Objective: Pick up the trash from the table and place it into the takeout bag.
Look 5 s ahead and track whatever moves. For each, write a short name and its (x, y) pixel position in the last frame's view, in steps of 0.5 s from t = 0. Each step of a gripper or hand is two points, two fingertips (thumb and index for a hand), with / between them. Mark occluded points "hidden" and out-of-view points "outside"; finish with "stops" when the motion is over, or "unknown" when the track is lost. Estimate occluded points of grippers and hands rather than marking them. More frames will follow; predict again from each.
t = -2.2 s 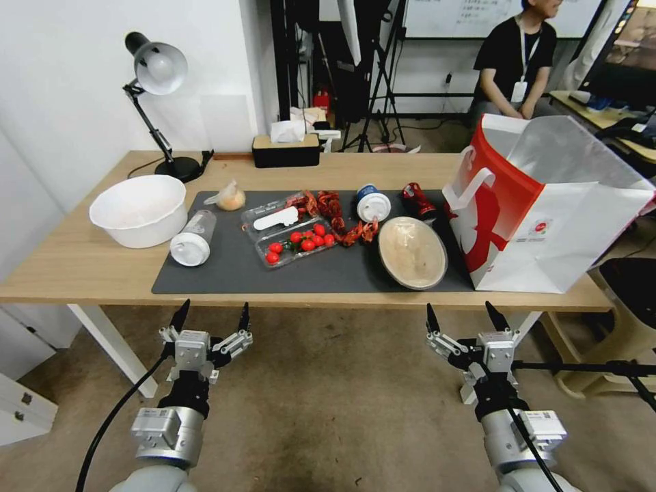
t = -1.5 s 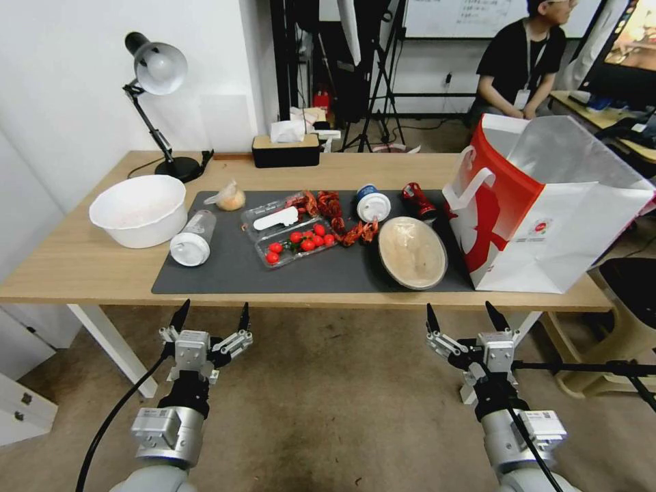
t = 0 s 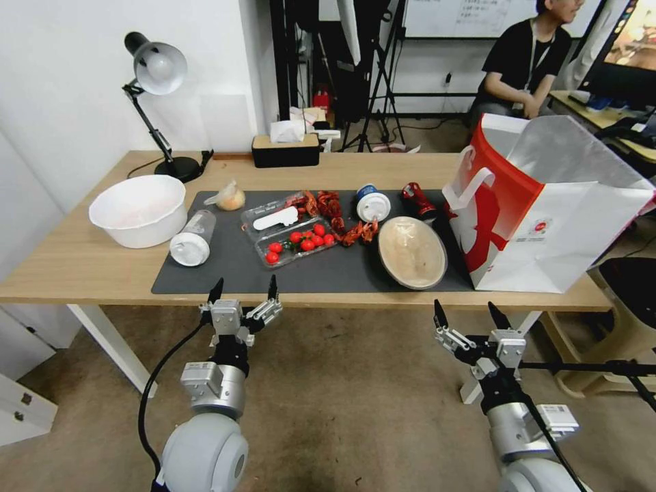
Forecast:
beige paper bowl: (412, 253) (412, 253) (412, 253) (415, 247) (422, 233) (429, 218) (482, 141) hidden hidden hidden hidden
hand on the left: (534, 100)/(534, 111) (531, 103)/(531, 113) (528, 106)/(528, 115) (528, 103)/(529, 111) (532, 90)/(535, 97) (536, 77)/(540, 83) outside outside outside (534, 94)/(534, 103) (536, 94)/(537, 103)
hand on the right: (528, 104)/(526, 114) (526, 106)/(525, 115) (525, 109)/(523, 117) (523, 112)/(522, 119) (522, 114)/(521, 121) (521, 117)/(520, 123) outside outside outside (529, 100)/(523, 107) (528, 103)/(520, 110)
robot's left gripper: (225, 280)/(274, 277) (219, 286)/(270, 284) (221, 283)/(271, 281) (225, 288)/(274, 288) (225, 291)/(274, 290) (223, 290)/(272, 288) (221, 292)/(270, 289) (219, 292)/(268, 288) (216, 295)/(265, 291) (221, 293)/(270, 292) (221, 295)/(270, 294)
robot's right gripper: (489, 302)/(439, 298) (465, 295)/(443, 269) (434, 295)/(427, 260) (421, 285)/(420, 258) (422, 279)/(422, 273) (436, 261)/(436, 261) (458, 233)/(458, 233) (548, 151)/(547, 151) (605, 143)/(583, 137) (596, 158)/(547, 144) (535, 243)/(476, 244)

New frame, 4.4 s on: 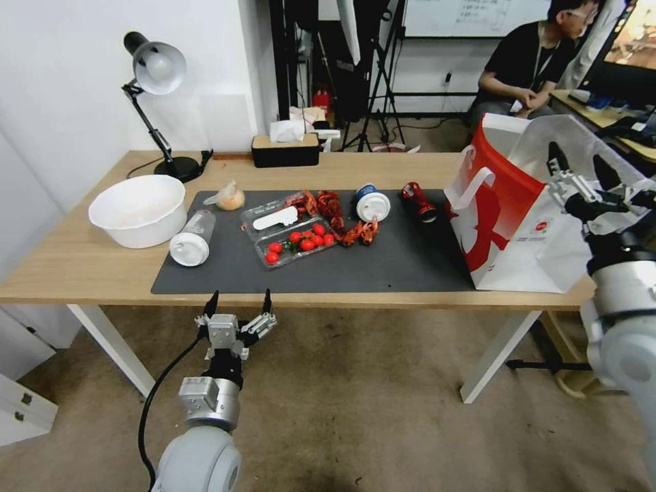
robot's left gripper: (219, 293)/(268, 291) (221, 294)/(270, 293) (222, 302)/(270, 301) (221, 306)/(269, 304) (219, 303)/(267, 302) (214, 303)/(263, 301) (212, 303)/(261, 301) (207, 304)/(256, 301) (203, 303)/(253, 300) stops
robot's right gripper: (607, 155)/(562, 142) (539, 227)/(480, 229) (512, 297)/(458, 295) (493, 302)/(443, 298) (456, 254)/(411, 250) (441, 236)/(396, 231) (447, 211)/(403, 207) (450, 202)/(406, 203) (442, 205)/(401, 204) (445, 198)/(405, 197) (443, 199)/(404, 198)

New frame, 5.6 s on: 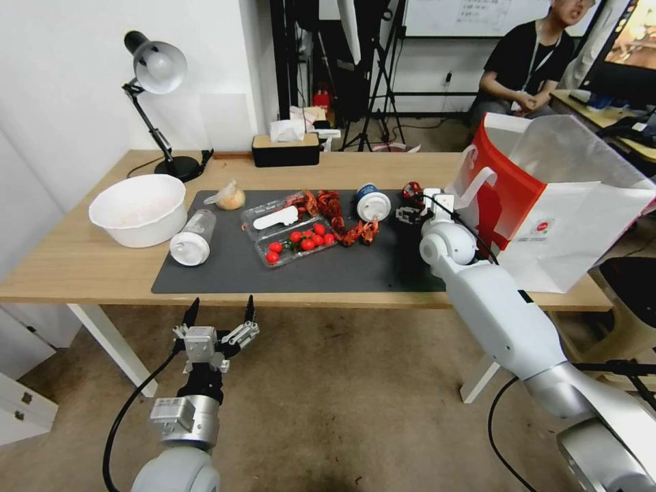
crushed red soda can: (419, 202) (419, 202) (421, 201) (423, 200) (425, 202) (425, 209) (433, 223) hidden hidden hidden hidden
hand on the left: (534, 97)/(535, 105) (554, 79)/(559, 86) (568, 58)/(576, 66) (583, 37)/(593, 45) (580, 45)/(590, 53) (549, 95)/(556, 104) (508, 114)/(511, 120) (511, 112)/(514, 119) (515, 111)/(516, 117) (518, 110)/(519, 116) (533, 79)/(540, 84)
hand on the right: (529, 100)/(524, 108) (518, 112)/(514, 118) (518, 113)/(514, 119) (519, 113)/(515, 119) (520, 114)/(516, 120) (520, 115)/(516, 121) (517, 114)/(514, 120) (518, 110)/(514, 118) (519, 107)/(515, 115) (520, 104)/(516, 113) (532, 81)/(523, 87)
robot's right gripper: (440, 205)/(403, 204) (440, 209)/(404, 208) (434, 205)/(410, 204) (432, 204)/(413, 203) (438, 193)/(418, 192) (443, 217)/(420, 217) (453, 222)/(428, 222) (481, 177)/(452, 178) (539, 124)/(494, 124) (604, 114)/(536, 108) (548, 133)/(487, 130)

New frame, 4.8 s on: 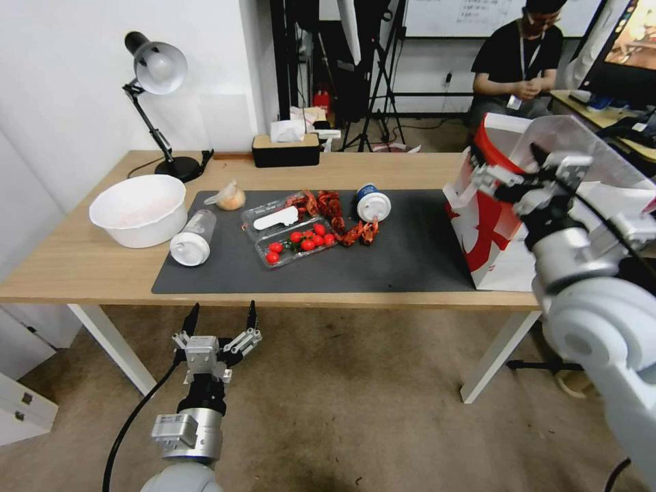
hand on the left: (533, 83)/(539, 88) (534, 72)/(540, 77) (529, 72)/(534, 77) stops
robot's right gripper: (590, 118)/(524, 112) (515, 211)/(456, 213) (499, 295)/(446, 292) (490, 307)/(440, 304) (481, 303)/(432, 300) (453, 270)/(407, 271) (416, 241)/(373, 245) (399, 210)/(358, 214) (397, 196)/(358, 201) (396, 194)/(359, 199) (390, 196)/(355, 201)

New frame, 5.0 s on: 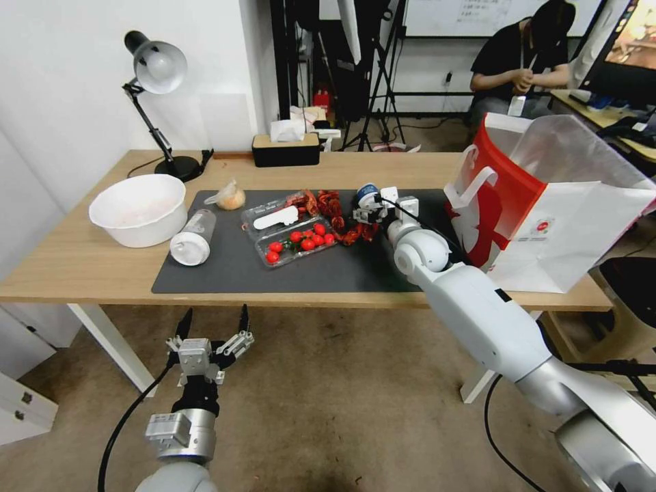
blue paper cup with white lid: (372, 203) (375, 201) (377, 201) (381, 198) (385, 183) (405, 174) (495, 113) (568, 82) hidden hidden hidden
robot's right gripper: (390, 196)/(355, 201) (393, 198)/(358, 204) (394, 202)/(361, 207) (389, 201)/(367, 204) (396, 182)/(372, 188) (420, 175)/(391, 182) (539, 94)/(495, 95) (611, 106)/(564, 101) (619, 126)/(555, 118) (607, 114)/(540, 107) (490, 169)/(440, 176)

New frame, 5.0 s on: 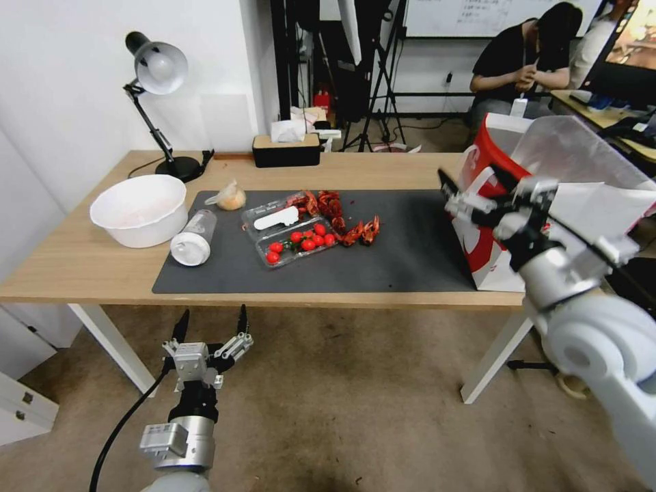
clear plastic cup with white lid: (194, 238) (194, 238) (194, 238) (194, 238) (194, 238) (194, 238) (194, 238) (192, 236) (188, 235) (186, 232) (215, 204)
robot's left gripper: (190, 311)/(244, 306) (190, 307)/(243, 303) (191, 308)/(244, 304) (187, 295)/(239, 291) (160, 260)/(210, 255) (164, 230)/(210, 225) (170, 239)/(214, 237) (172, 243)/(215, 241) (169, 246)/(211, 243) (166, 244)/(197, 240) (183, 205)/(217, 206)
robot's right gripper: (490, 169)/(440, 176) (487, 256)/(440, 260) (487, 302)/(440, 303) (482, 317)/(436, 316) (472, 319)/(427, 319) (471, 321)/(426, 321) (472, 325)/(426, 325) (472, 327)/(426, 327) (472, 330)/(426, 330) (469, 331)/(424, 331) (466, 332)/(421, 332)

